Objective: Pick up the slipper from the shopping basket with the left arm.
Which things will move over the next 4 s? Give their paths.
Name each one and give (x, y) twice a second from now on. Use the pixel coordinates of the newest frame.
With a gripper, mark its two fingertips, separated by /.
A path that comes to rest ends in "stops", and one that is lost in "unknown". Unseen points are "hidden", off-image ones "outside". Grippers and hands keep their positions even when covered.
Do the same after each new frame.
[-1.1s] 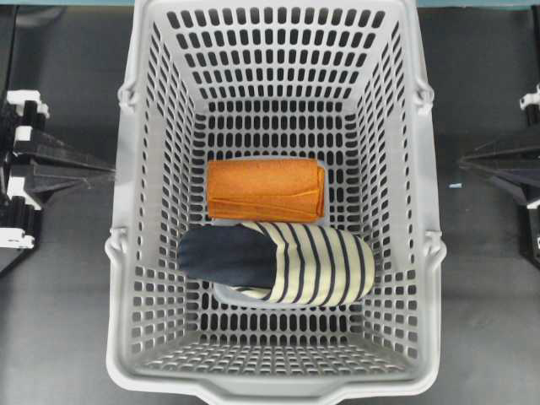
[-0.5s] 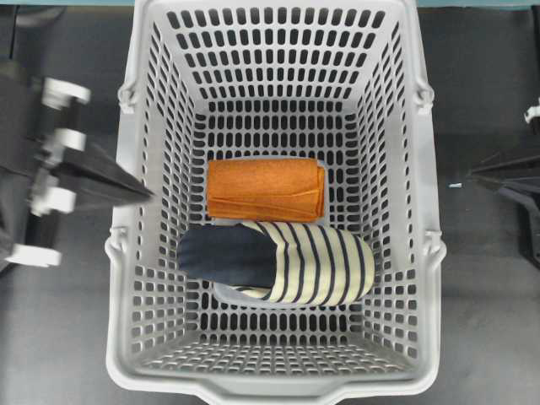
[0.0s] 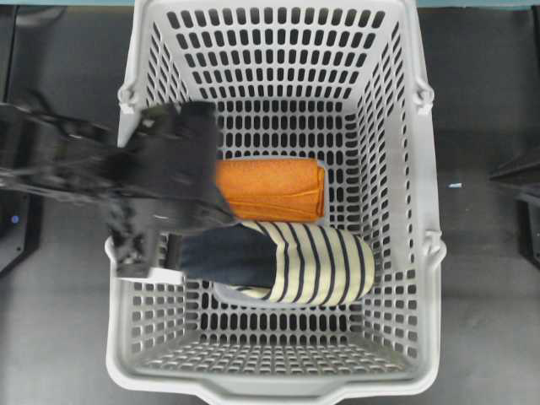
left gripper: (235, 214)/(232, 223) (269, 202)/(256, 260) (279, 216)/(272, 291) (276, 226)/(271, 290) (275, 235)/(271, 277) (274, 228)/(267, 264) (276, 221)/(268, 259) stops
right gripper: (489, 175)/(492, 181) (494, 153)/(505, 201) (498, 149)/(510, 205) (494, 151)/(507, 206) (494, 146)/(506, 202) stops

